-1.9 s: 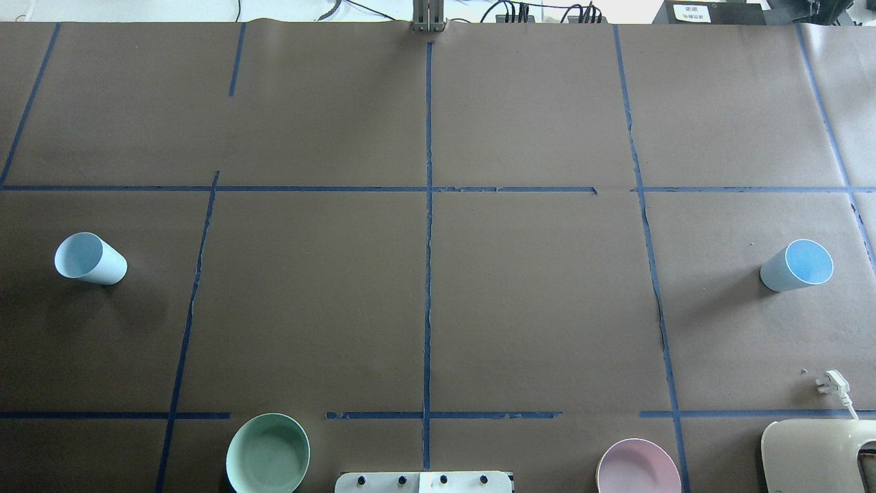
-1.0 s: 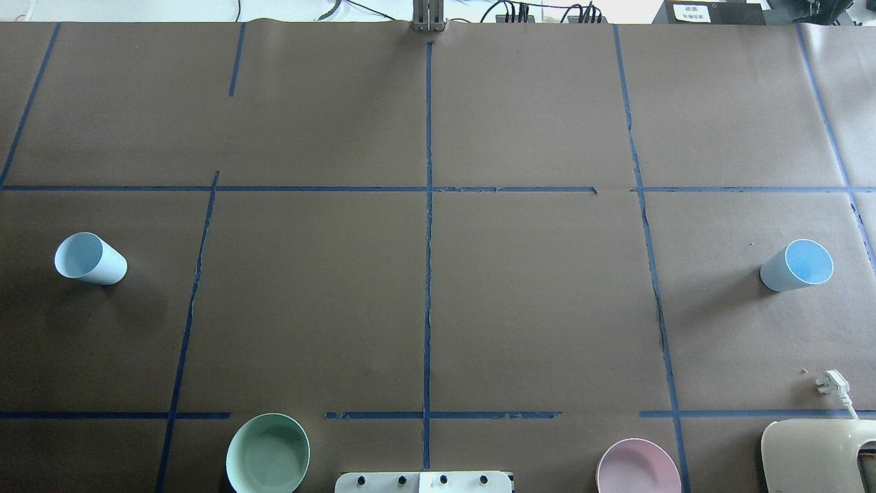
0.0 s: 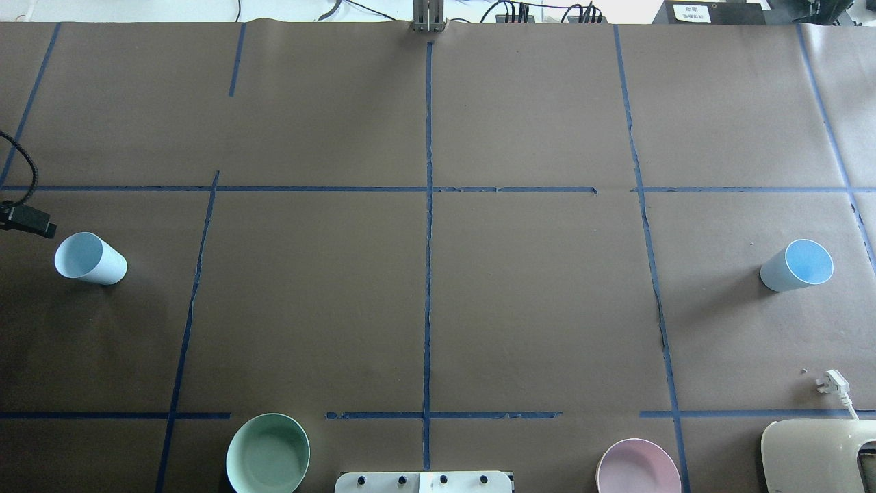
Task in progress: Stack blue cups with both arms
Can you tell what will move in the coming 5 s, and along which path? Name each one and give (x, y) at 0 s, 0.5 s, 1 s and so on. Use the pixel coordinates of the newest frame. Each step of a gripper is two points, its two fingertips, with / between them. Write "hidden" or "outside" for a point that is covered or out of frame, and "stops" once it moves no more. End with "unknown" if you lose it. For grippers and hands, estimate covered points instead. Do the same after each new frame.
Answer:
pale blue cup: (90, 259) (90, 259) (88, 263) (119, 259) (242, 205) (363, 224) (388, 235) (414, 247) (434, 256) stops
robot's left gripper: outside/(46, 229) (26, 256)/(79, 262) (52, 269)/(84, 271) (110, 262)/(112, 262) (222, 214)/(224, 213) (363, 238)/(365, 237) (413, 263)/(416, 262) (390, 256)/(425, 251) (250, 199)/(306, 202) outside/(50, 164) outside

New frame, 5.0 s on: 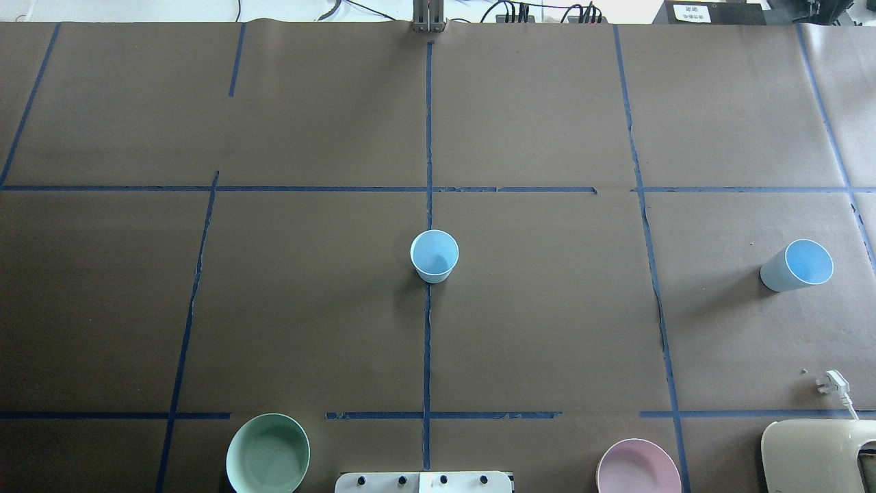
blue cup: (797, 266) (797, 266) (798, 267) (800, 268) (795, 262) (724, 220) (612, 208) (475, 227) (438, 237) (433, 235) (437, 248)
robot's right gripper: outside (834, 223)/outside (818, 254)/(866, 251) (809, 269)/(852, 265) (802, 251)/(804, 251) (713, 210)/(714, 210) (567, 201)/(569, 201) (476, 230)/(478, 230) (462, 241)/(464, 242) (456, 239)/(459, 240) (440, 225)/(482, 240)

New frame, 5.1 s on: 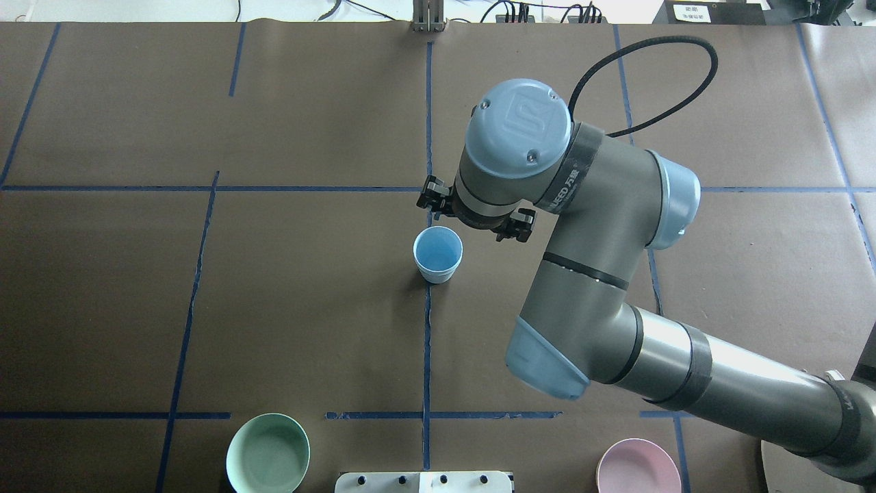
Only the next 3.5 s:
robot's right gripper: (443, 213)/(497, 232) (587, 146)/(645, 154) (830, 167)/outside outside outside stops

